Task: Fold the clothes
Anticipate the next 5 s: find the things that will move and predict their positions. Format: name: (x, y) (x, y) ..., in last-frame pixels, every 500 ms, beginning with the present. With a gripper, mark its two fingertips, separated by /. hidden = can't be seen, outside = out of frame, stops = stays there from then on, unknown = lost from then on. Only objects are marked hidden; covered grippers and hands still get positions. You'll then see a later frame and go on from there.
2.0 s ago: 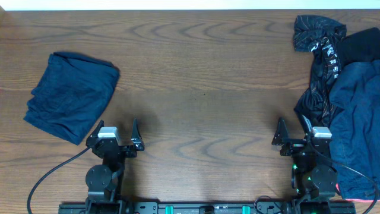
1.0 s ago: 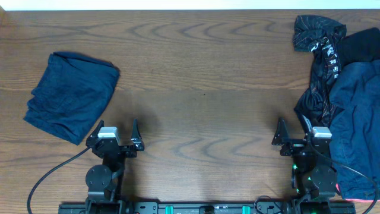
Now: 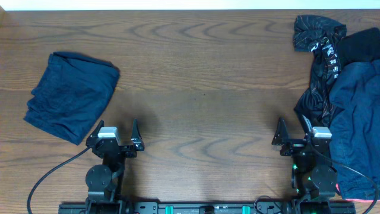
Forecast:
robot's left gripper: (104, 121)/(135, 120) (104, 121)/(135, 120) (104, 121)/(135, 120) (104, 121)/(135, 120) (103, 121)/(134, 120) (104, 122)/(135, 119) (97, 107)/(129, 103) (91, 113)/(125, 108) (100, 119)/(133, 115) stops
robot's right gripper: (281, 118)/(313, 120) (281, 118)/(313, 120) (281, 118)/(313, 120) (281, 118)/(313, 120) (281, 118)/(313, 120) (281, 117)/(312, 120) (283, 116)/(314, 119) (284, 106)/(317, 109) (292, 101)/(326, 108) (335, 99)/(361, 113) (331, 101)/(352, 111)

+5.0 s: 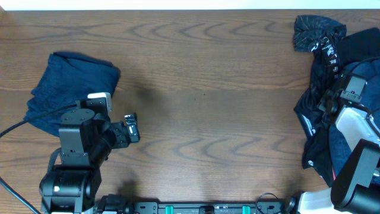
navy blue shorts: (359, 128) (359, 128) (359, 125) (349, 119) (296, 96) (278, 101) (269, 103) (269, 103) (269, 103) (257, 102) (193, 81)
black printed jersey: (321, 95) (321, 95) (321, 95) (320, 94) (308, 89) (307, 88) stops
coral red garment: (360, 158) (360, 158) (360, 158) (358, 154) (341, 138) stops
robot's left gripper: (102, 118)/(135, 115) (102, 118)/(135, 115) (102, 118)/(135, 115) (102, 118)/(135, 115) (102, 118)/(135, 115) (102, 118)/(135, 115) (111, 113)/(142, 111) (157, 128)/(181, 123) (201, 133)/(225, 135) (195, 136)/(195, 136) (114, 73)/(140, 64)
robot's right gripper: (331, 101)/(352, 111) (333, 108)/(344, 113) (346, 102)/(346, 102) (318, 83)/(318, 83) (207, 94)/(207, 94) (204, 118)/(204, 117) (235, 84)/(250, 80) (295, 83)/(319, 87) (304, 88)/(328, 94) stops

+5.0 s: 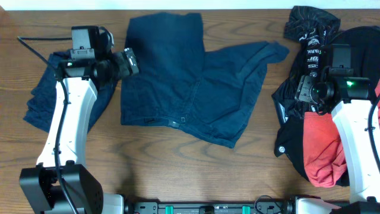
navy blue shorts: (193, 81) (193, 81) (193, 81) (193, 90) (193, 93) (194, 92) (199, 90) stops
black printed jersey: (305, 88) (305, 88) (305, 88) (311, 87) (324, 89) (327, 90) (328, 90) (331, 93) (335, 97) (338, 99) (340, 101)
coral red garment: (341, 138) (341, 138) (341, 138) (342, 138) (360, 161) (364, 169) stops
plain black garment: (354, 68) (354, 68) (354, 68) (355, 68) (358, 72) (360, 73) (361, 73) (364, 74) (367, 76) (369, 77) (371, 78)
robot's left gripper: (114, 73)/(140, 64) (174, 100)/(194, 99) (218, 116)/(229, 117) (213, 153)/(225, 154) (176, 153)/(189, 156) (182, 143)/(195, 144) (195, 139)/(208, 140) stops
robot's right gripper: (303, 90)/(327, 96) (295, 102)/(295, 102) (286, 112)/(286, 112) (307, 116)/(307, 116) (359, 138)/(359, 138) (325, 77)/(325, 77) (306, 71)/(306, 71) (353, 85)/(354, 86) (326, 68)/(330, 69) (301, 66)/(303, 66) (336, 60)/(340, 61)

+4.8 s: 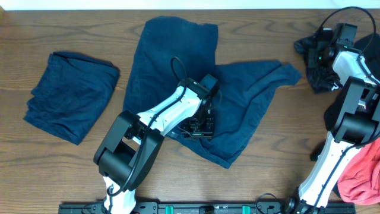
navy blue shorts: (199, 90) (199, 90) (199, 90) (199, 90) (204, 89) (219, 86) (229, 81) (229, 75) (229, 75) (229, 75) (223, 82)
black printed jersey: (338, 99) (343, 103) (348, 106) stops
plain black garment: (369, 77) (372, 80) (375, 83) (375, 83) (375, 83) hidden hidden hidden hidden hidden hidden
robot's left gripper: (197, 140)/(210, 141) (198, 139)/(211, 140) (198, 139)/(211, 140) (198, 139)/(211, 140) (198, 139)/(211, 140) (192, 145)/(205, 147) (177, 116)/(189, 113) (156, 85)/(166, 81) (175, 115)/(187, 110) (214, 140)/(226, 136) (203, 151)/(203, 150)
robot's right gripper: (314, 58)/(316, 58) (371, 78)/(377, 82) (316, 61)/(327, 64) (297, 69)/(309, 73) (300, 77)/(300, 77) (330, 81)/(330, 81) (331, 94)/(331, 94) (325, 103)/(325, 103) (326, 98)/(326, 98) stops

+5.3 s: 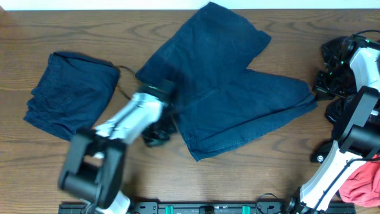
navy blue shorts: (219, 86) (219, 86) (219, 86) (216, 88) (213, 90) (208, 93) (201, 103) (195, 112) stops
robot's left gripper: (161, 145)/(161, 144) (153, 139)/(162, 133) (204, 163)/(222, 149) (195, 159)/(210, 142) (201, 158)/(206, 153) (176, 161)/(176, 161) (165, 166)/(166, 166) (162, 172)/(162, 172) (159, 168)/(160, 168) stops
robot's right gripper: (316, 100)/(316, 100) (303, 97)/(303, 97) (303, 97)/(303, 97) (303, 97)/(303, 97) (303, 97)/(303, 97) (293, 97)/(293, 97) (310, 83)/(310, 83) (341, 64)/(341, 64) (304, 111)/(314, 115) (278, 137)/(290, 146) (274, 137)/(284, 147)

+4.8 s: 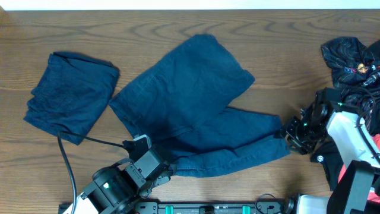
navy blue shorts: (195, 112) (195, 112) (191, 105) (187, 92) (183, 86) (181, 86) (182, 87) (182, 87) (183, 89) (191, 100) (205, 105)
robot's left gripper: (159, 169)/(160, 168) (159, 169)/(160, 168) (160, 167)/(161, 167) (150, 146)/(151, 146) (128, 123)/(129, 123) (116, 110)/(119, 107) (112, 109)/(123, 99) (117, 98)/(131, 89) (133, 118)/(147, 111) (135, 136)/(147, 130) (139, 135)/(154, 130)
robot's right gripper: (275, 137)/(286, 147) (279, 142)/(279, 142) (289, 107)/(289, 107) (275, 57)/(275, 57) (239, 21)/(239, 21) (222, 36)/(222, 36) (213, 36)/(228, 33) (244, 67)/(258, 70) (233, 79)/(234, 79) (251, 100)/(251, 100) (269, 107)/(269, 107)

